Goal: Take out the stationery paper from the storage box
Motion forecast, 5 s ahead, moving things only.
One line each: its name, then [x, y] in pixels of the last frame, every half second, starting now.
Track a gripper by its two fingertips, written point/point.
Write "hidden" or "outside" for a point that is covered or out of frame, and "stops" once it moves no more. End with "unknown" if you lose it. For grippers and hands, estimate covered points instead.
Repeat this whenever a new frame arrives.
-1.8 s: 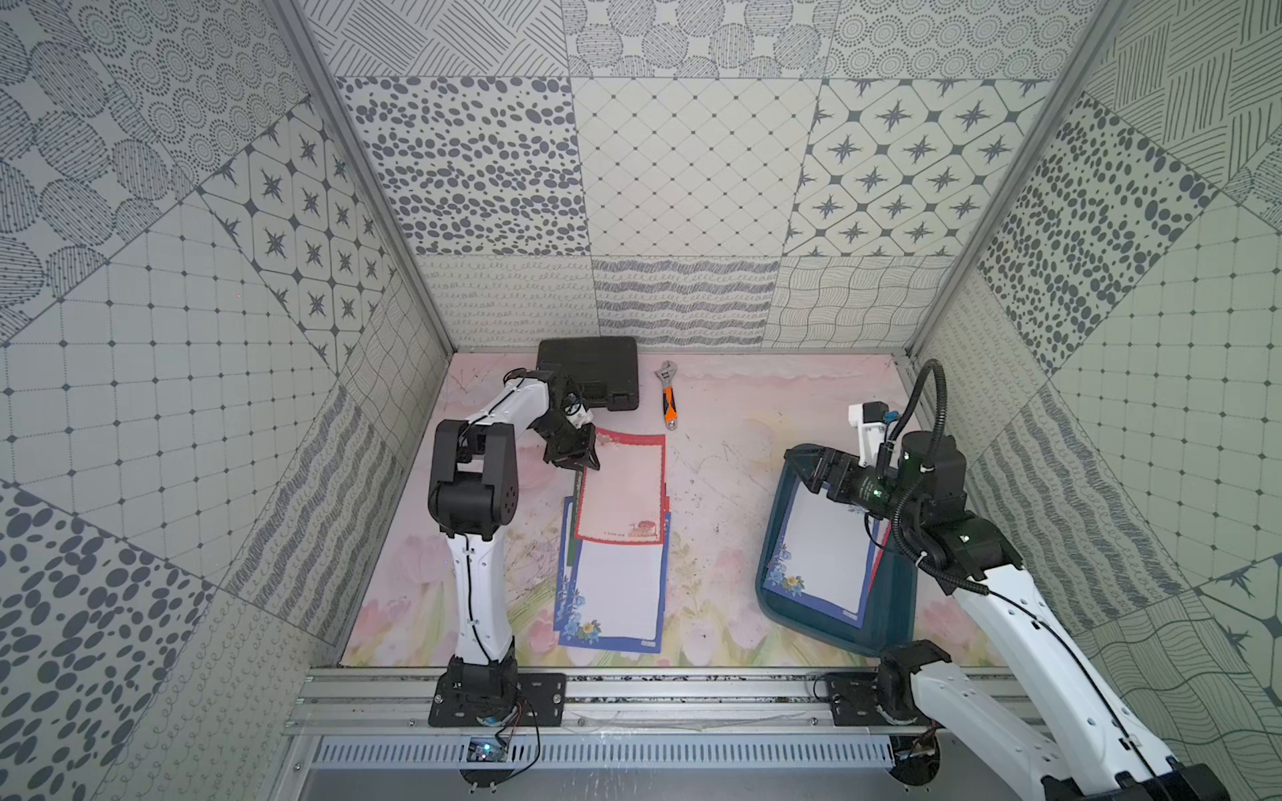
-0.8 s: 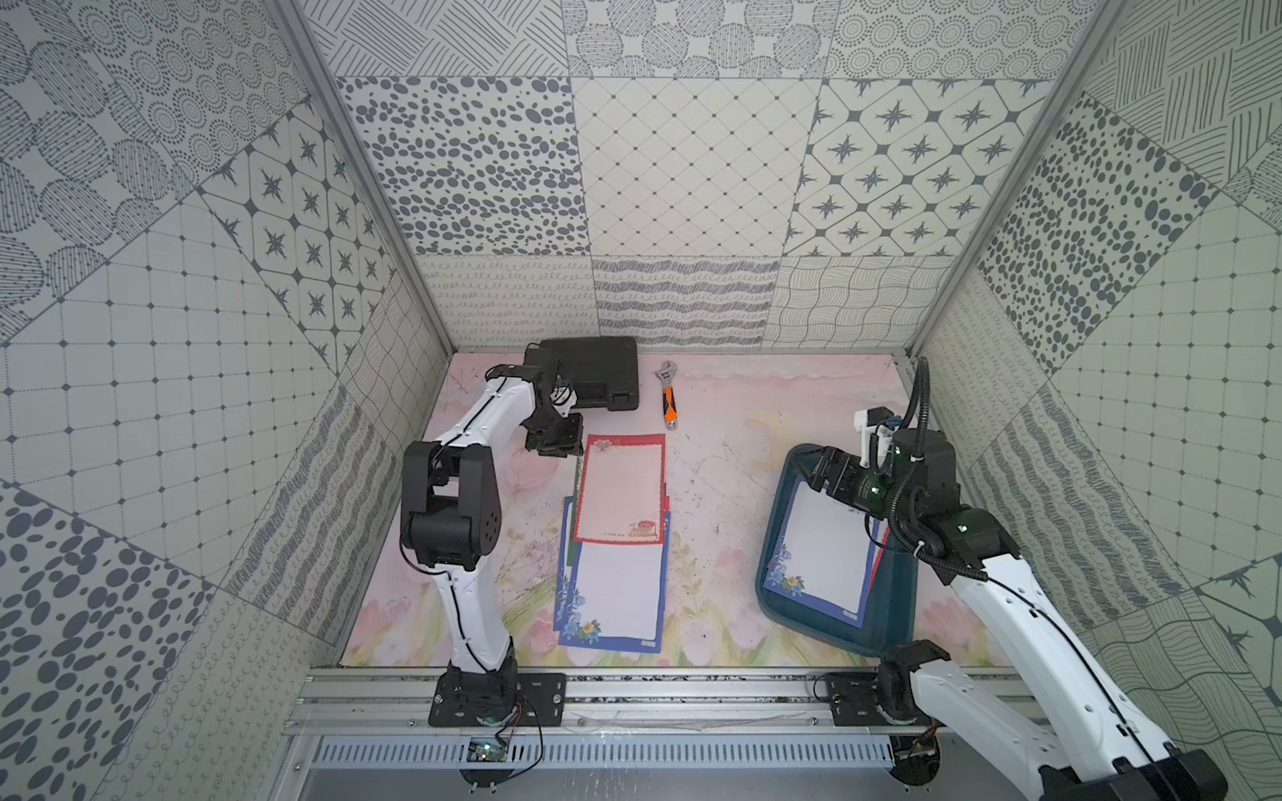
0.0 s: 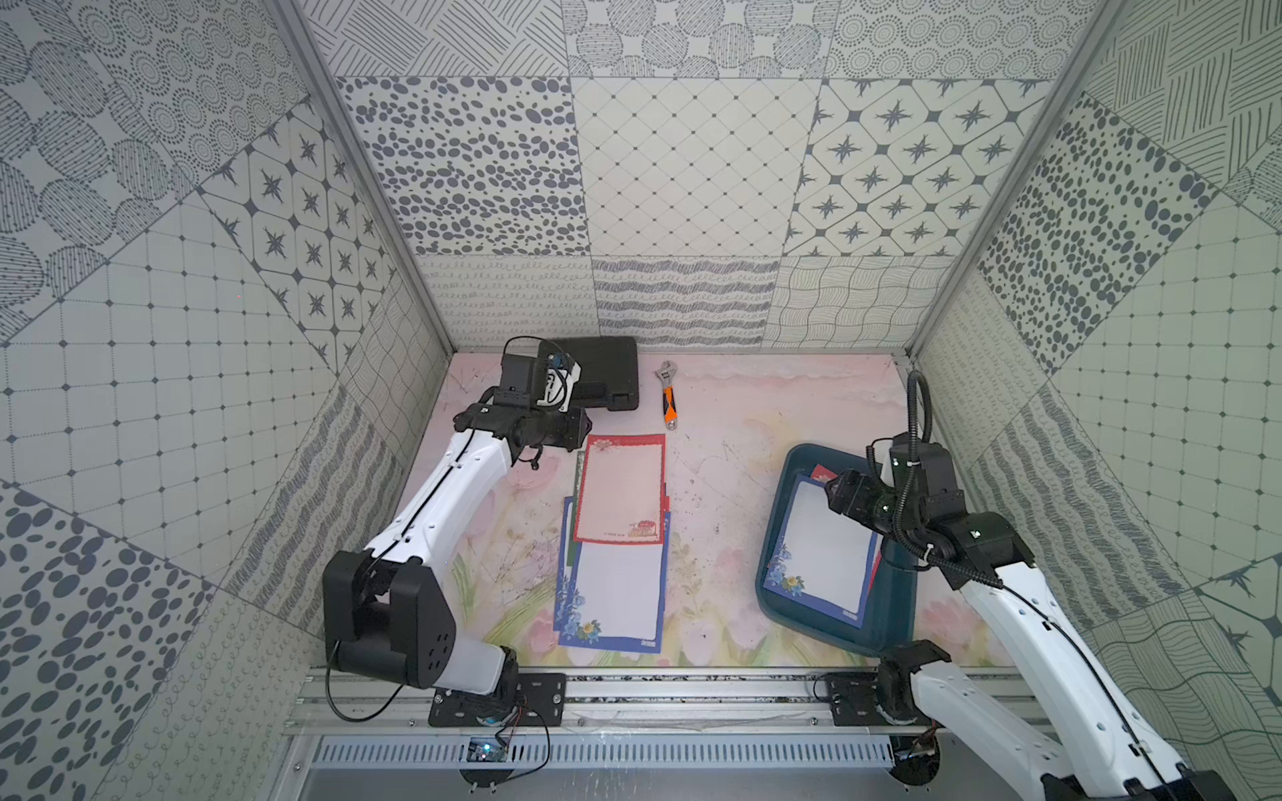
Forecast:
robot's left gripper: [575, 425]/[590, 426] [625, 431]/[638, 438] [698, 485]/[709, 495] [754, 505]/[767, 515] [761, 516]/[775, 522] [760, 520]/[774, 526] [763, 527]/[777, 532] [763, 528]/[777, 533] [763, 532]/[776, 536] stops
robot's right gripper: [827, 485]/[866, 504] [844, 498]/[883, 519] [854, 519]/[887, 538] [854, 535]/[883, 557] [847, 546]/[874, 569] [843, 544]/[860, 558] [834, 535]/[843, 544] [849, 536]/[873, 557] [850, 518]/[878, 539] [849, 514]/[876, 535] [838, 514]/[856, 530]

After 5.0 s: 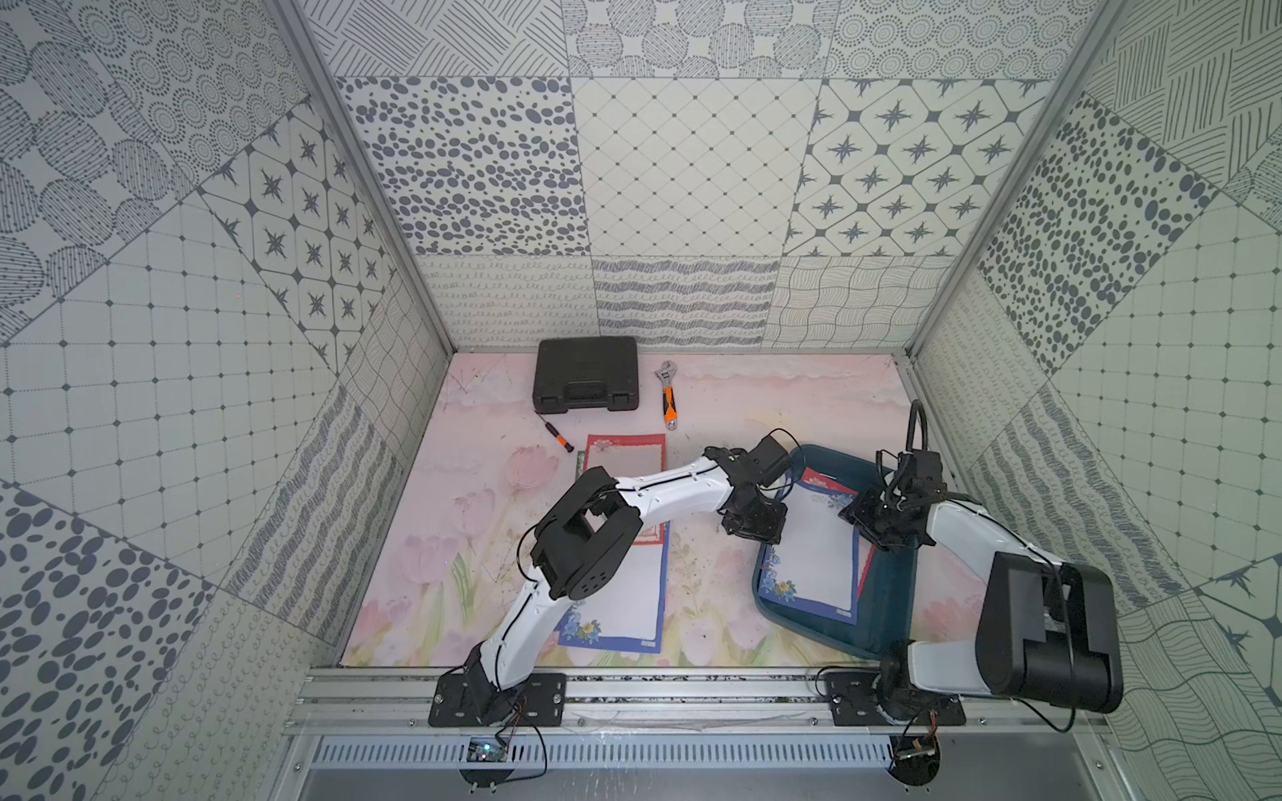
blue-bordered stationery sheet: [811, 551] [797, 557] [797, 557] [811, 533] [795, 495] [772, 467] [738, 471] [726, 481] [707, 496] [666, 523] [636, 550]
robot's left gripper: [766, 538]/[779, 542] [769, 538]/[781, 541] [766, 538]/[780, 541] [770, 523]/[787, 527] [763, 500]/[781, 505] [701, 454]/[724, 466] [666, 455]/[684, 477] [681, 479]/[681, 479] [674, 485]/[674, 485] [631, 514]/[631, 514] [601, 541]/[601, 541]
robot's right gripper: [839, 514]/[858, 530] [820, 523]/[830, 537] [815, 536]/[818, 542] [836, 510]/[837, 511] [835, 470]/[835, 471] [799, 457]/[799, 457] [777, 462]/[777, 461] [770, 465]/[769, 465] [755, 472]/[755, 467] [760, 466]/[793, 475] [775, 485]/[816, 496]

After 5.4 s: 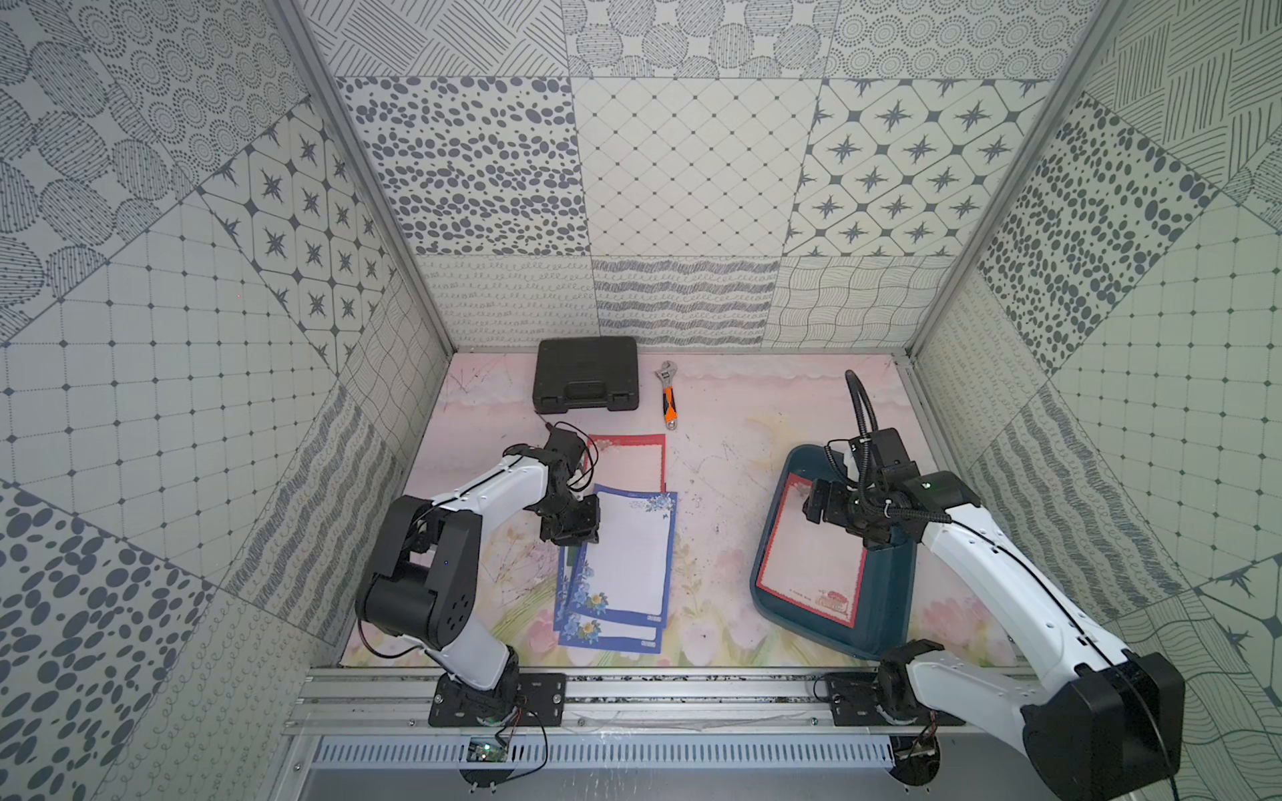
red-bordered stationery sheet: [817, 549] [817, 549] [815, 549] [814, 543] [812, 537] [811, 533] [811, 531] [810, 528] [806, 525] [807, 519] [817, 508]
robot's left gripper: [586, 544]/[597, 541] [565, 515]/[583, 511] [620, 481]/[639, 481] [700, 495]/[718, 497] [739, 515]/[755, 516] [747, 518]/[764, 518] [758, 513]/[775, 513] [761, 520]/[773, 520] [762, 523]/[773, 523] [760, 526]/[772, 526] [753, 500]/[772, 503]
robot's right gripper: [806, 507]/[852, 522] [826, 528]/[875, 553] [828, 541]/[874, 571] [825, 549]/[870, 578] [813, 546]/[850, 573] [811, 541]/[845, 567] [812, 540]/[845, 567] [807, 534]/[837, 561] [810, 538]/[827, 559] [812, 535]/[820, 546] [832, 518]/[833, 519]

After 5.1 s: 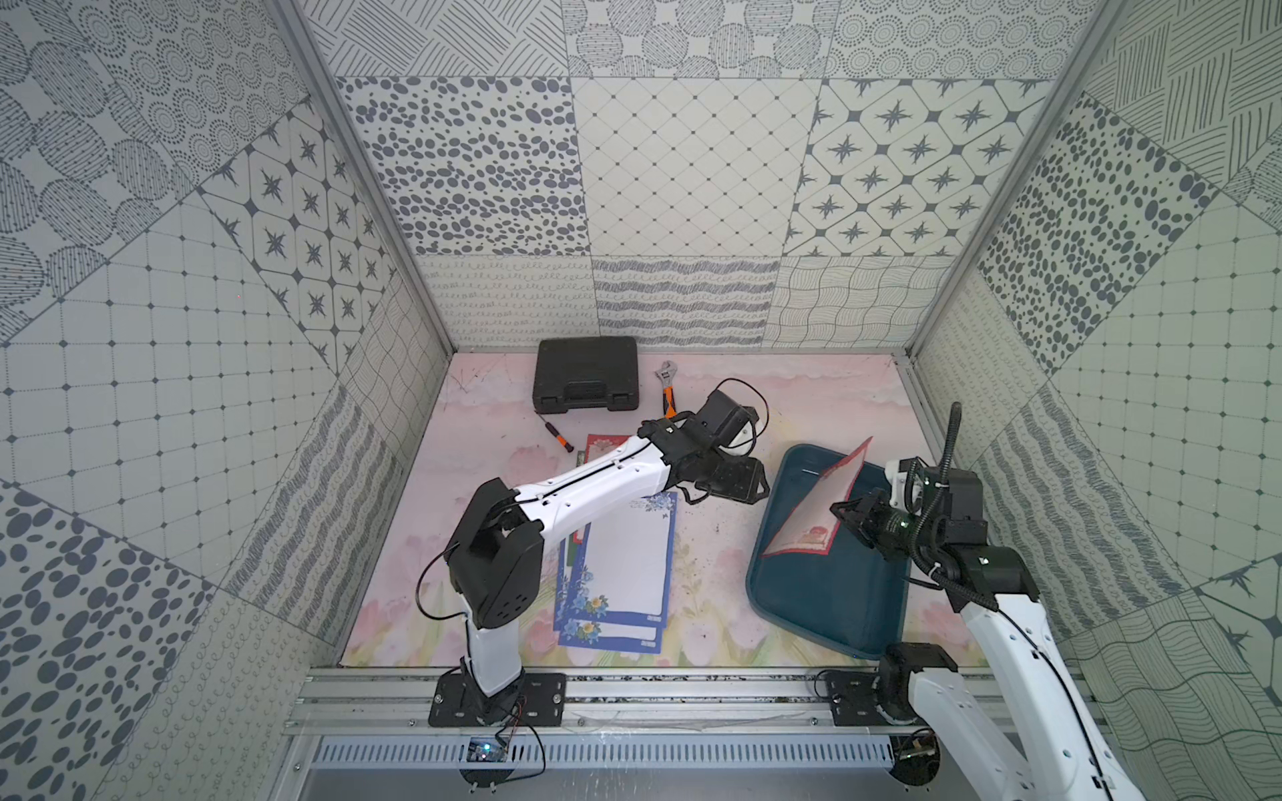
red-bordered stationery sheet: [819, 505] [793, 492] [767, 479] [758, 459] [753, 436] [744, 419] [720, 426] [699, 456] [653, 500] [633, 522] [625, 519]
robot's left gripper: [749, 490]/[769, 494] [706, 444]/[729, 452] [690, 446]/[706, 463] [676, 443]/[691, 441] [676, 435]/[684, 431] [673, 432]/[679, 430] [684, 431]/[690, 428] [675, 449]/[675, 449] [630, 502]/[631, 502] [607, 517]/[607, 517] [577, 502]/[601, 499]
robot's right gripper: [832, 507]/[833, 508] [810, 459]/[809, 459] [806, 487]/[806, 486] [818, 463]/[818, 462] [800, 466]/[800, 464] [795, 445]/[795, 444] [771, 453]/[770, 452] [763, 465]/[769, 461] [772, 465]/[796, 467] [778, 470]/[809, 478] [804, 455]/[844, 468]

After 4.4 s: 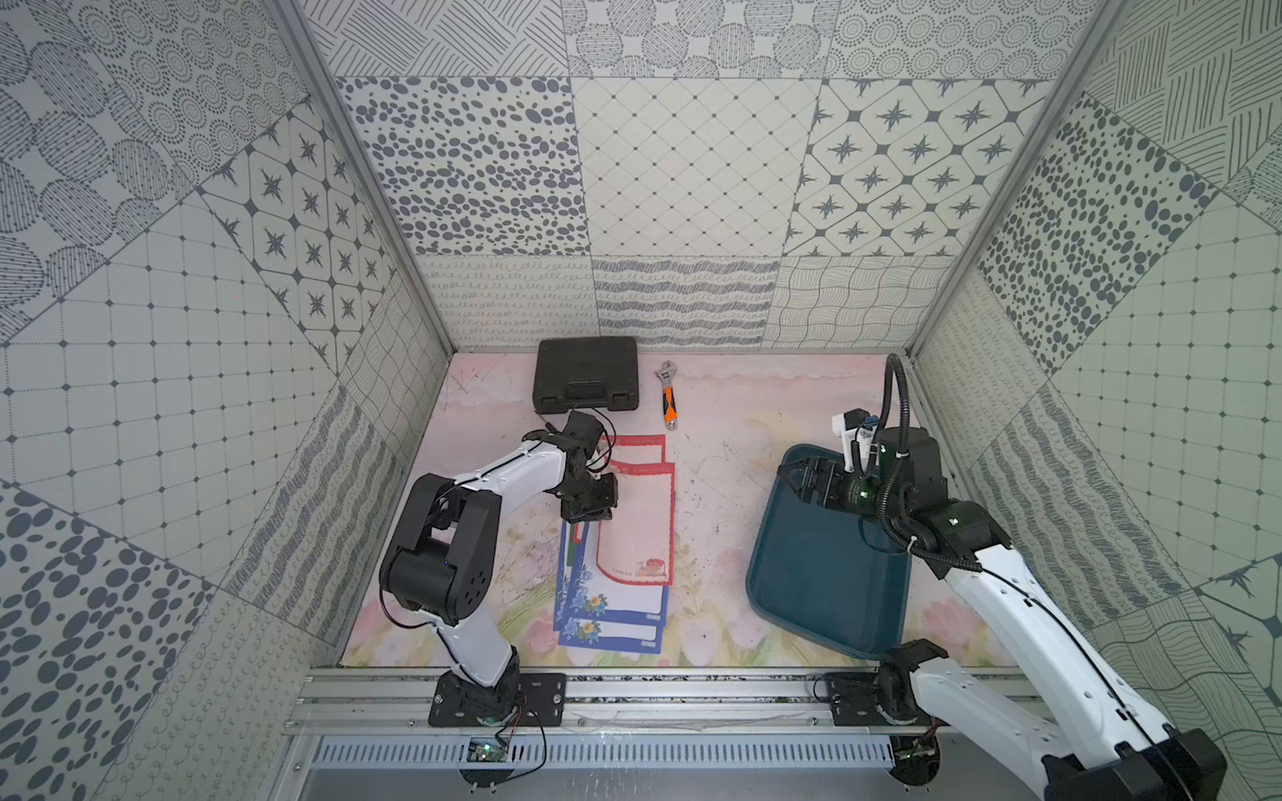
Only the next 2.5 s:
robot's left gripper: [610, 518]/[610, 518] [585, 510]/[607, 506] [508, 484]/[545, 479] [499, 490]/[530, 487] [509, 476]/[547, 475] [498, 470]/[545, 466]
robot's right gripper: [778, 470]/[809, 477] [791, 457]/[827, 468] [832, 449]/[883, 457] [808, 459]/[854, 456] stops

